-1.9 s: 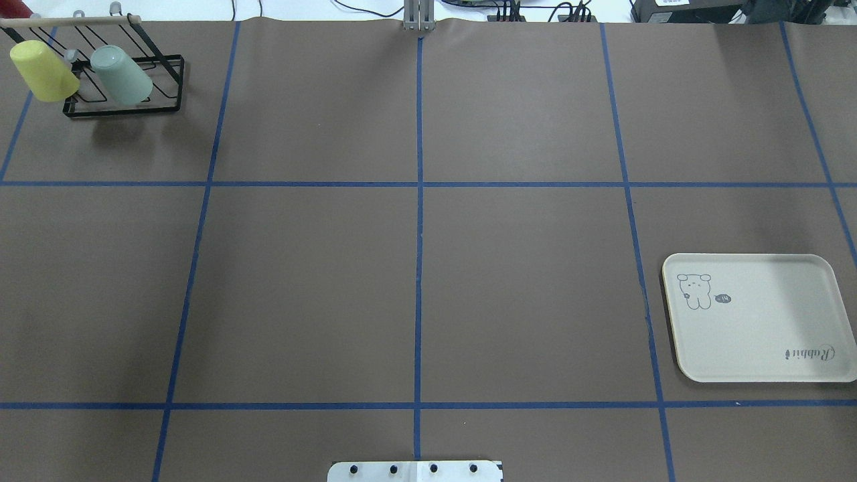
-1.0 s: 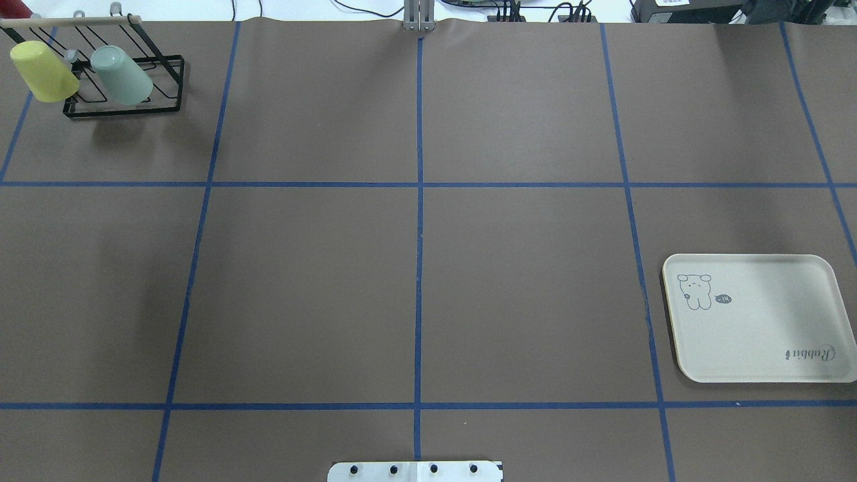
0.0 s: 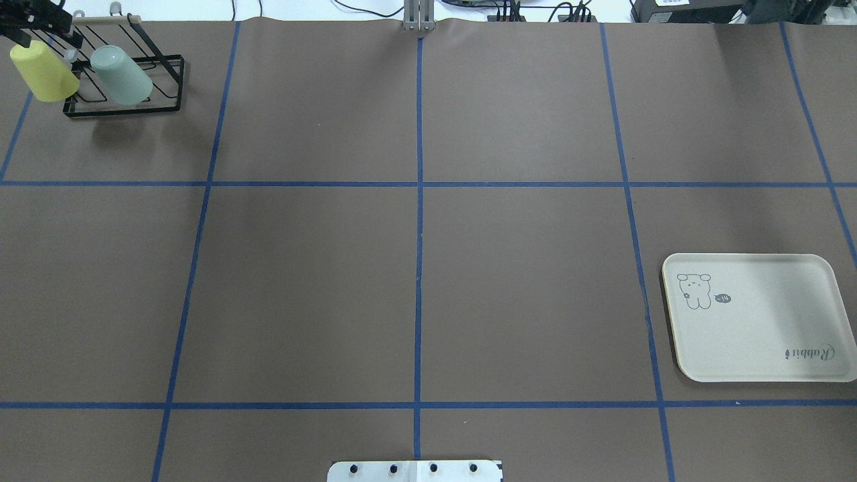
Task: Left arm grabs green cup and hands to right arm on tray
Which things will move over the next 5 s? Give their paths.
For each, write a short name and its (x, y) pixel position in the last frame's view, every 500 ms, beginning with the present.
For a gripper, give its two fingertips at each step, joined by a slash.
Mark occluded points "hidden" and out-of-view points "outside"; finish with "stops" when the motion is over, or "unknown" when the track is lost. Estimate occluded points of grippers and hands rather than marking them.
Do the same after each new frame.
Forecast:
pale green cup: (122, 75) (122, 75) (122, 75) (122, 75) (122, 75) (122, 75) (122, 75) (122, 75) (119, 73) (110, 61) (98, 38)
robot's left gripper: (41, 39)/(90, 41) (81, 41)/(132, 46) (82, 51)/(133, 58) (90, 60)/(140, 68) (88, 62)/(139, 70) (84, 62)/(135, 71) (87, 57)/(138, 66) (91, 57)/(136, 65) (96, 56)/(131, 63) (89, 45)/(125, 51) (72, 20)/(109, 22)

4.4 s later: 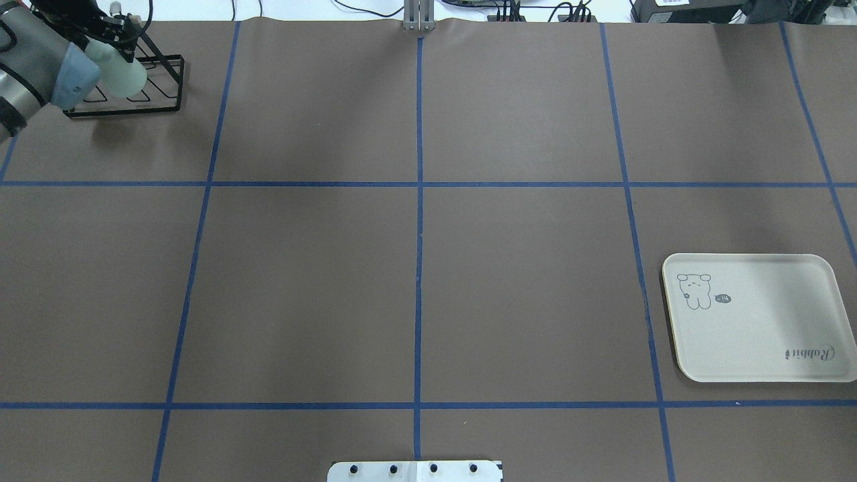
pale green cup: (114, 67) (102, 46) (88, 17) (87, 11) (135, 15) (182, 19) (232, 30) (277, 59) (302, 84) (319, 103) (334, 120)
robot's left gripper: (92, 50)/(128, 56) (77, 28)/(113, 31) outside outside outside outside (209, 32)/(237, 2) (259, 68)/(287, 36) (279, 92)/(308, 56) (293, 108)/(323, 71) (310, 127)/(340, 90)
robot's right gripper: outside outside outside (851, 154)/outside (804, 90)/(846, 94) (739, 37)/(780, 60) (650, 30)/(680, 69) (572, 44)/(597, 85) (521, 45)/(543, 90) (483, 67)/(503, 112) (443, 78)/(463, 126)

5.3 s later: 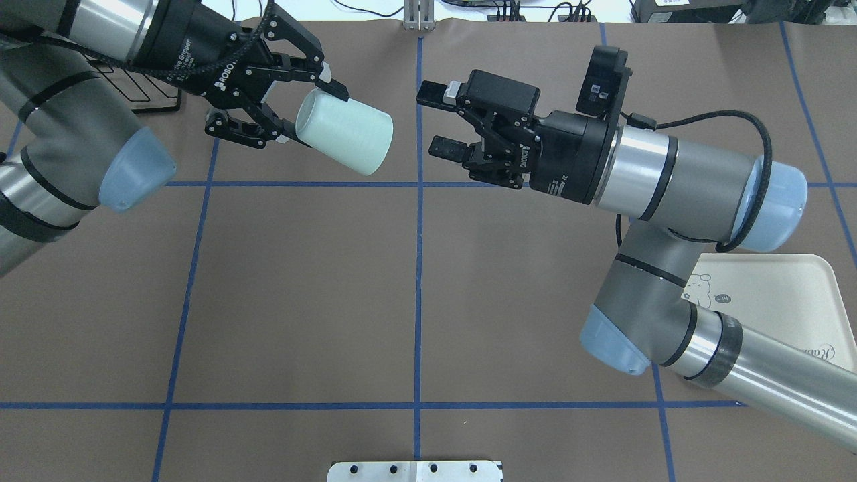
pale green cup: (344, 131) (347, 133) (349, 140) (352, 157) (358, 173) (358, 174) (358, 177) (359, 184) (361, 190) stops
robot's left gripper: (316, 137)/(346, 98) (319, 142)/(347, 97) (323, 149)/(349, 100) (326, 171)/(353, 121) (330, 183)/(358, 132) (331, 183)/(359, 131) (329, 187)/(358, 136) (331, 199)/(360, 147) stops
robot's right gripper: (420, 92)/(432, 141) (424, 128)/(421, 173) (433, 131)/(421, 176) (436, 140)/(416, 185) (433, 147)/(412, 192) (428, 153)/(408, 196) (426, 150)/(407, 190) (420, 149)/(405, 183) (413, 152)/(402, 178) (411, 156)/(399, 179) (404, 165)/(399, 177)

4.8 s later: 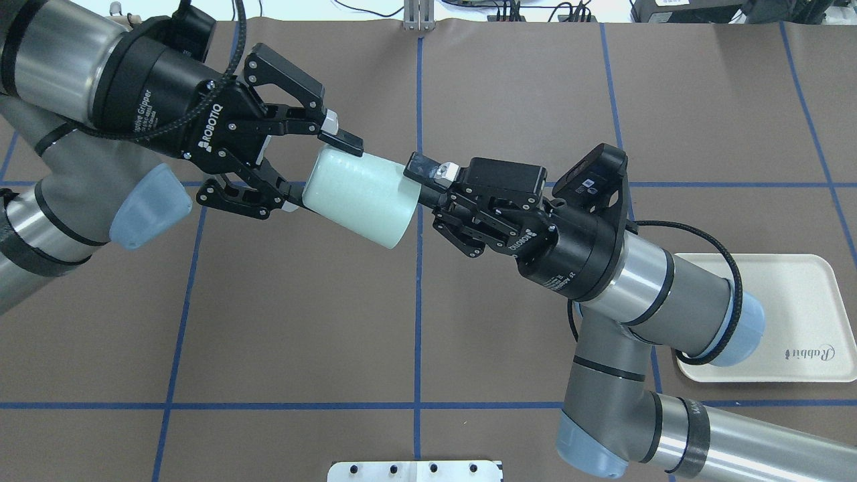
pale green cup: (363, 195) (363, 197) (364, 199) (367, 201) (369, 203) (391, 193) (445, 166) (510, 145) (616, 154) (722, 164) (781, 186)
robot's left gripper: (333, 204)/(363, 153) (334, 205)/(364, 155) (335, 204)/(364, 154) (322, 210)/(363, 138) (322, 210)/(362, 137) (320, 210)/(360, 137) (315, 199)/(353, 135) (232, 136)/(259, 82) (98, 77)/(121, 44) outside/(11, 54) outside
robot's right gripper: (407, 160)/(399, 179) (402, 168)/(399, 175) (400, 174)/(398, 178) (397, 181)/(396, 184) (399, 182)/(398, 184) (426, 169)/(425, 171) (459, 135)/(459, 137) (495, 129)/(497, 130) (576, 129)/(577, 129) (710, 132)/(712, 133) (788, 194)/(790, 194)

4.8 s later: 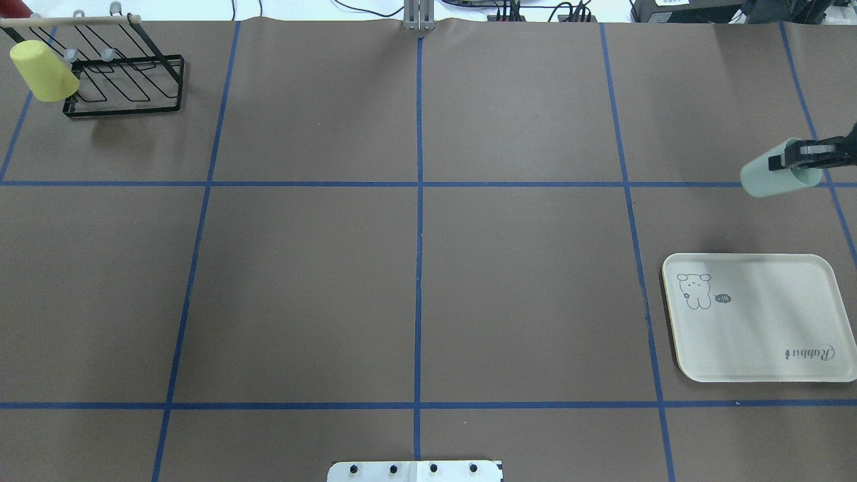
pale green cup: (781, 169) (781, 206) (781, 243) (784, 273) (786, 281) (782, 286) stops
robot's right gripper: (763, 162)/(765, 162) (788, 229)/(790, 229) (761, 262)/(763, 262) (767, 279)/(769, 278) (769, 286)/(771, 285) (765, 289)/(767, 288) (748, 285)/(786, 275) (765, 246)/(817, 231) outside outside outside

